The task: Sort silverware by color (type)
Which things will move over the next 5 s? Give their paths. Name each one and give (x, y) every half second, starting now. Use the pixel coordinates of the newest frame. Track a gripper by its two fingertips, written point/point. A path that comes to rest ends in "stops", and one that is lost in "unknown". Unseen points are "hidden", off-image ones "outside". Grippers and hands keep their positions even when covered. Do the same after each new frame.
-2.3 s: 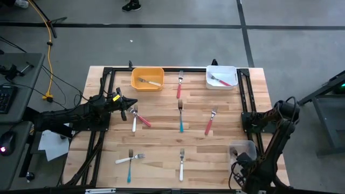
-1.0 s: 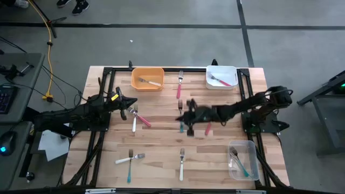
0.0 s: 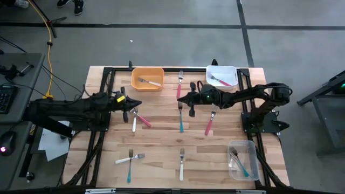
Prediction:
white-handled fork: (130, 158) (130, 158) (130, 158) (130, 158) (130, 158) (130, 157) (130, 151) (136, 123) (142, 95) (145, 78) (146, 81)
robot's left gripper: (142, 102)/(142, 102) (143, 123)/(143, 123) (131, 144)/(131, 144) (125, 156)/(126, 159) (127, 157)/(128, 162) (126, 157)/(127, 159) (128, 153)/(128, 154) (136, 115)/(137, 116) (140, 89)/(141, 90) (144, 80)/(144, 81) (145, 82)/(145, 83)

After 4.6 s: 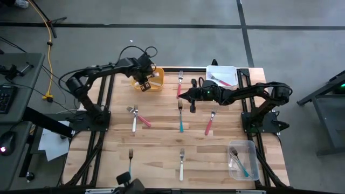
robot's left gripper: (144, 80)/(145, 81) (145, 83)/(145, 84) (145, 77)/(147, 80) (146, 79)/(146, 79) (154, 91)/(154, 91) (157, 103)/(157, 103) (151, 111)/(151, 111) (142, 117)/(142, 119) (141, 117)/(140, 122) (142, 114)/(141, 118) (141, 113)/(141, 117)
robot's right gripper: (178, 96)/(178, 96) (179, 96)/(179, 96) (179, 96)/(179, 96) (179, 96)/(179, 96) (181, 95)/(181, 95) (183, 101)/(183, 101) (181, 113)/(182, 109) (181, 126)/(181, 121) (182, 132)/(182, 128) stops

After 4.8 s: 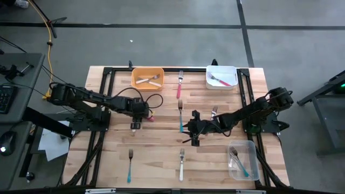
pink-handled fork: (141, 115) (141, 115) (140, 114) (140, 114) (144, 112) (151, 120) (153, 121) (152, 121) (152, 118) (171, 108) (216, 93)
robot's left gripper: (142, 114)/(142, 118) (140, 110)/(139, 115) (140, 110)/(139, 114) (139, 112)/(138, 115) (144, 113)/(144, 114) (153, 121)/(153, 122) (154, 121)/(154, 122) (154, 121)/(154, 122) (155, 118)/(155, 120) (155, 102)/(156, 107) (154, 104)/(154, 109)
robot's right gripper: (182, 132)/(182, 128) (182, 132)/(182, 128) (182, 132)/(182, 127) (182, 132)/(182, 127) (182, 131)/(182, 127) (173, 125)/(174, 119) (164, 119)/(163, 113) (163, 117)/(163, 115) (164, 116)/(164, 115) (175, 111)/(175, 110) (210, 92)/(211, 92)

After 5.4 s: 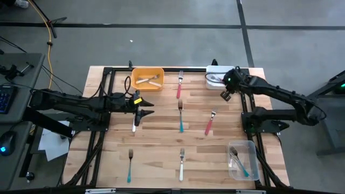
robot's left gripper: (154, 106)/(154, 111) (154, 106)/(154, 111) (154, 106)/(154, 112) (153, 108)/(154, 111) (155, 111)/(156, 113) stops
robot's right gripper: (228, 86)/(228, 85) (229, 84)/(230, 83) (229, 83)/(231, 81) (228, 79)/(229, 79) (229, 84)/(231, 83) (229, 88)/(232, 85) (228, 86)/(230, 85) (228, 87)/(232, 84) (228, 87)/(229, 86) (227, 85)/(227, 84) (226, 80)/(229, 77)

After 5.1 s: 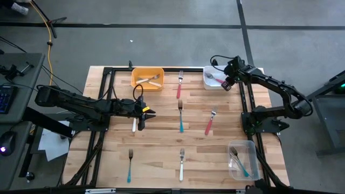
robot's right gripper: (228, 79)/(231, 76) (225, 87)/(225, 86) (228, 81)/(228, 81) (227, 83)/(228, 82) (226, 86)/(229, 82) (228, 83)/(232, 79) (225, 82)/(228, 79) (224, 80)/(224, 79) (221, 86)/(224, 83) stops

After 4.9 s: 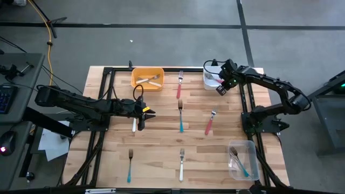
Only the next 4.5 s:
robot's right gripper: (223, 86)/(224, 85) (223, 85)/(224, 85) (224, 82)/(226, 81) (224, 84)/(226, 81) (221, 82)/(223, 79) (217, 83)/(221, 79) (219, 84)/(220, 83) (218, 79)/(219, 77) stops

